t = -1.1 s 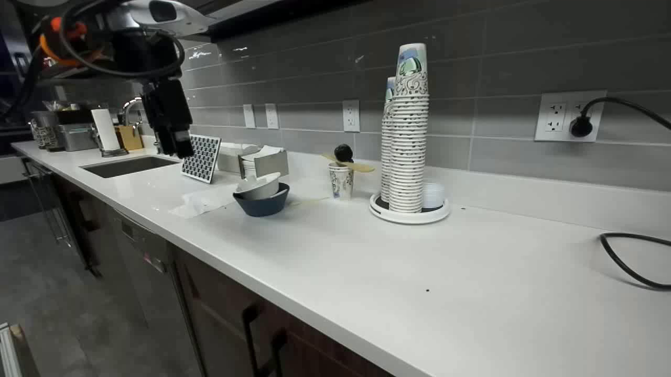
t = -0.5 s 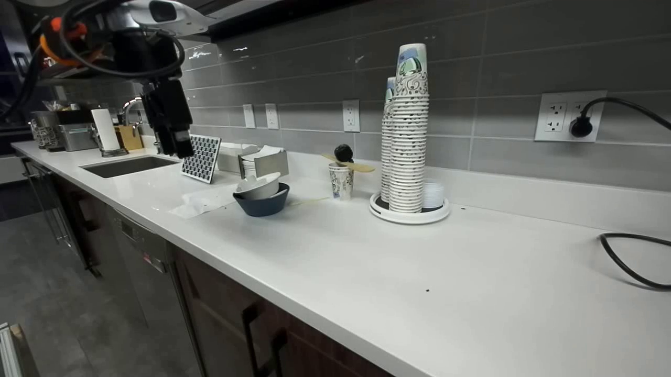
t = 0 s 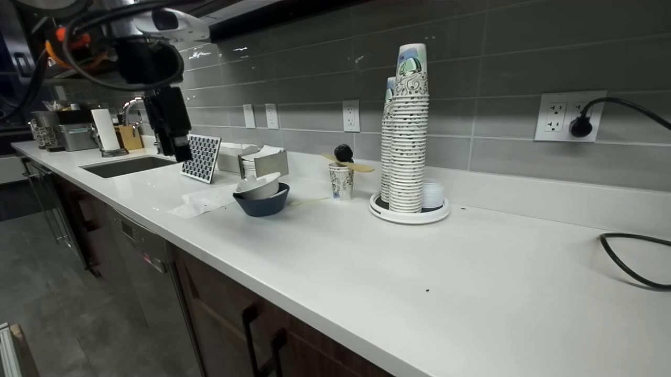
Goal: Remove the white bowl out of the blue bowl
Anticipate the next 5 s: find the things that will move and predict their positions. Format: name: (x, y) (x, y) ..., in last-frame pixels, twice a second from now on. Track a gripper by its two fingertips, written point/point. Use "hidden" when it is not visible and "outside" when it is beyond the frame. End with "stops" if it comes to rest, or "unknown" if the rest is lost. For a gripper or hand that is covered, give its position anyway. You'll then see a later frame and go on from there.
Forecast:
white bowl: (258, 188) (258, 188) (258, 188) (258, 188) (258, 188) (258, 188) (258, 188) (258, 188) (259, 182) (261, 176) (267, 164)
gripper: (186, 161)/(173, 155) (206, 174)/(191, 164) (248, 169)/(232, 161) (258, 171)/(242, 164) (274, 182)/(258, 175) (276, 192)/(269, 188) (269, 189)/(268, 188) (271, 192)/(264, 185) (264, 196)/(260, 190) (262, 191)/(262, 190) (267, 184)/(266, 183)

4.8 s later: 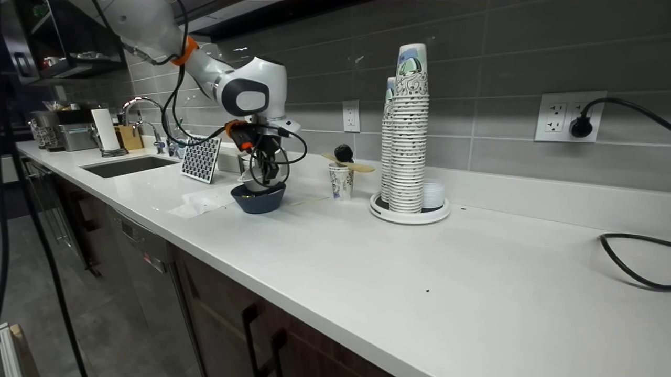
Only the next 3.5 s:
white bowl: (264, 169) (270, 157) (279, 157) (293, 177) (304, 201) (306, 215) stops
gripper: (266, 185)/(266, 184) (264, 175)/(264, 174) (280, 165)/(279, 164) (296, 189)/(295, 188) (300, 218)/(300, 216) (303, 231)/(303, 228) (312, 226)/(314, 211) (281, 191)/(278, 172)

